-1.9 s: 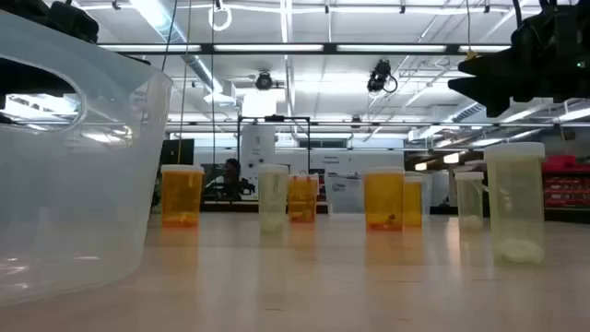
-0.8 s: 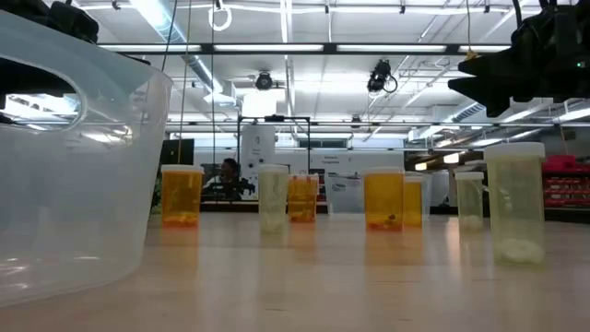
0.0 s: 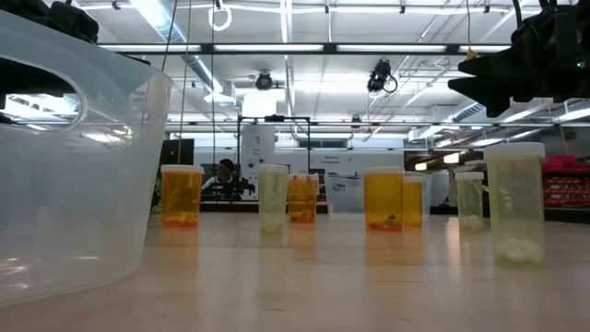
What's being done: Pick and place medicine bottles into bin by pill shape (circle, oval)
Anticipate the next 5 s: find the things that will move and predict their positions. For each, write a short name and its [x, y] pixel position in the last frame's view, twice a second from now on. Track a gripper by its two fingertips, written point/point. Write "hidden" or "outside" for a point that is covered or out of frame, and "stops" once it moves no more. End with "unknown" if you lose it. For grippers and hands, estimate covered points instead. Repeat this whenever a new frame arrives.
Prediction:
robot's left gripper: [160, 75]/[150, 66] [160, 75]/[150, 65] [160, 74]/[150, 55] [160, 74]/[151, 58] [164, 92]/[158, 76] [168, 117]/[163, 102] [152, 126]/[147, 110] [151, 111]/[146, 94] [151, 116]/[147, 100] [148, 137]/[147, 123] [128, 128]/[126, 116]

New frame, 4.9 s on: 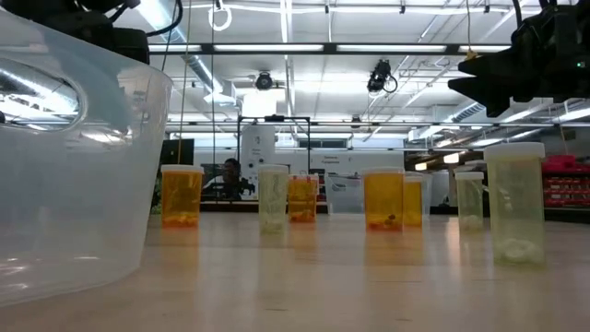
robot's left gripper: [130, 130]/[129, 118] [115, 129]/[113, 118] [99, 152]/[94, 139] [87, 139]/[77, 123] [95, 140]/[86, 130] [84, 172]/[74, 170] [106, 183]/[103, 181] [132, 178]/[130, 178] [133, 180]/[132, 180] [130, 184]/[127, 184] [135, 160]/[132, 156]

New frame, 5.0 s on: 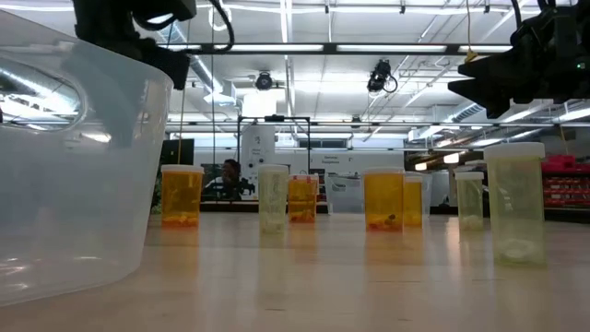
amber pill bottle: hidden hidden [117, 125] [100, 78] [62, 30] hidden hidden hidden [9, 5] hidden hidden
robot's left gripper: [135, 160]/[132, 156] [144, 129]/[142, 119] [133, 111]/[129, 90] [132, 77]/[125, 36] [72, 43]/outside outside outside outside outside outside outside

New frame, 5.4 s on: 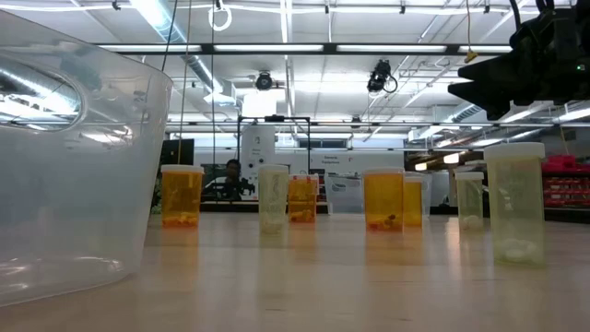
robot's left gripper: outside outside outside outside outside [16, 71]/outside [131, 97]/[124, 95] [133, 103]/[118, 120] [124, 134]/[120, 142] [141, 169]/[146, 169] [159, 193]/[168, 187]

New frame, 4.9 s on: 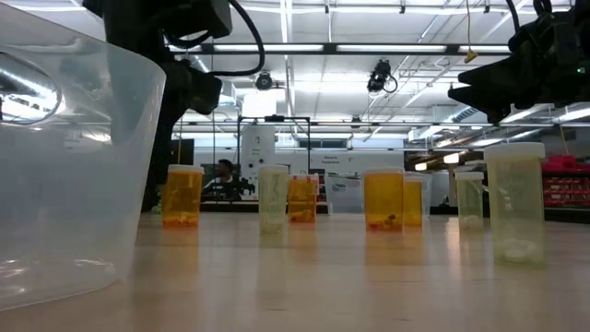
amber pill bottle: [182, 196] [182, 196] [183, 193] [188, 167] [178, 121] [132, 63] [48, 42] [9, 35] hidden hidden hidden
robot's left gripper: [154, 189]/[163, 183] [184, 187]/[195, 182] [185, 186]/[194, 183] [194, 161]/[202, 155] [189, 118]/[193, 97] [147, 68]/[144, 20] [59, 33]/outside outside outside outside outside

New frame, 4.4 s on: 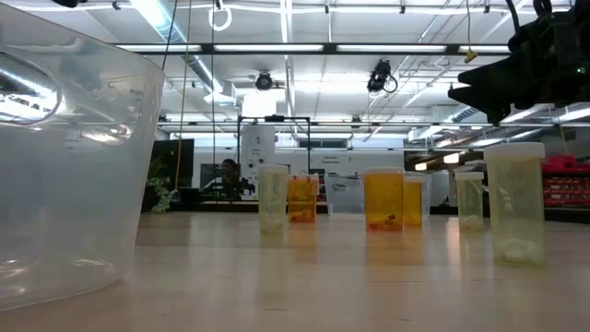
pale yellow pill bottle: [273, 198] [273, 198] [273, 198] [273, 198] [273, 198] [273, 198] [273, 198] [273, 198] [273, 198] [278, 193] [308, 161]
robot's left gripper: outside outside outside outside [51, 93]/[32, 61] [162, 117]/[164, 100] [213, 181]/[218, 177] [258, 187]/[273, 178] [272, 187]/[283, 182] [277, 186]/[284, 183] [306, 153]/[314, 146]

